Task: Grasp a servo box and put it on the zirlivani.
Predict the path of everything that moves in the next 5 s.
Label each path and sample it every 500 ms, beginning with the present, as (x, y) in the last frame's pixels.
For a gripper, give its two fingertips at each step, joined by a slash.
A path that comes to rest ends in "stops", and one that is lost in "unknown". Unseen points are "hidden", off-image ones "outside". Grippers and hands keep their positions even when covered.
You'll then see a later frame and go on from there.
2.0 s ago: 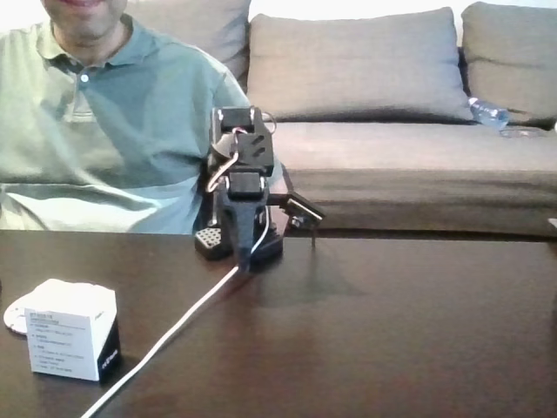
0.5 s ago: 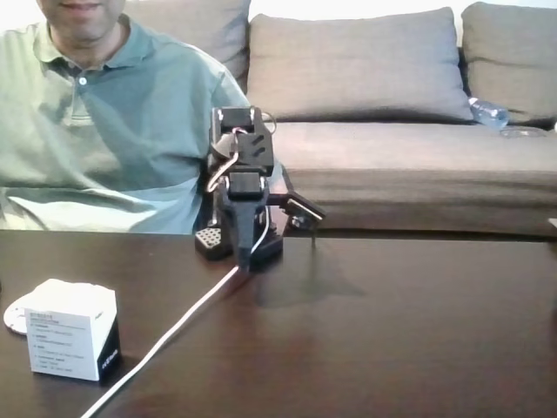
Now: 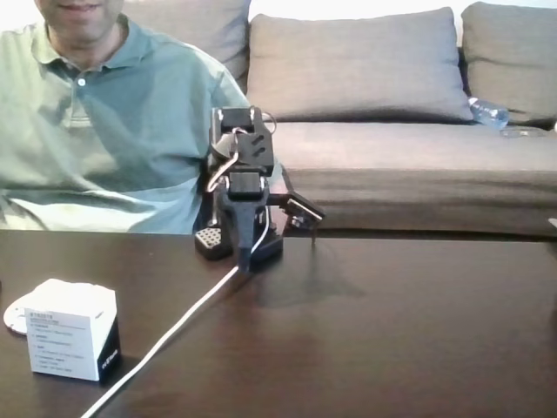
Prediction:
white and black servo box: (72, 332) (72, 332) (72, 332) (72, 332) (72, 332) (72, 332) (72, 332) (75, 311) (72, 230) (68, 188) (67, 240)
gripper: (242, 270)/(242, 270) (205, 179)/(205, 179) (117, 157)/(117, 157) (95, 244)/(85, 249) (79, 256)/(43, 273) (85, 289)/(52, 310) (86, 311)/(55, 339) (84, 330)/(66, 348) (89, 238)/(70, 245) (68, 201)/(46, 204) (74, 258)/(52, 266)

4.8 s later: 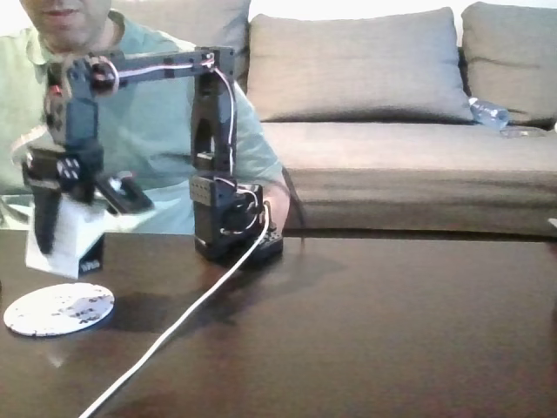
white and black servo box: (66, 234) (67, 252) (68, 271) (67, 278) (61, 281) stops
gripper: (70, 246)/(48, 253) (69, 266)/(47, 273) (75, 286)/(53, 296) (79, 283)/(36, 305) (69, 243)/(21, 262) (96, 190)/(77, 190) (184, 119)/(184, 119) (200, 266)/(200, 266) (215, 263)/(215, 263) (226, 271)/(226, 270) (228, 271)/(228, 271)

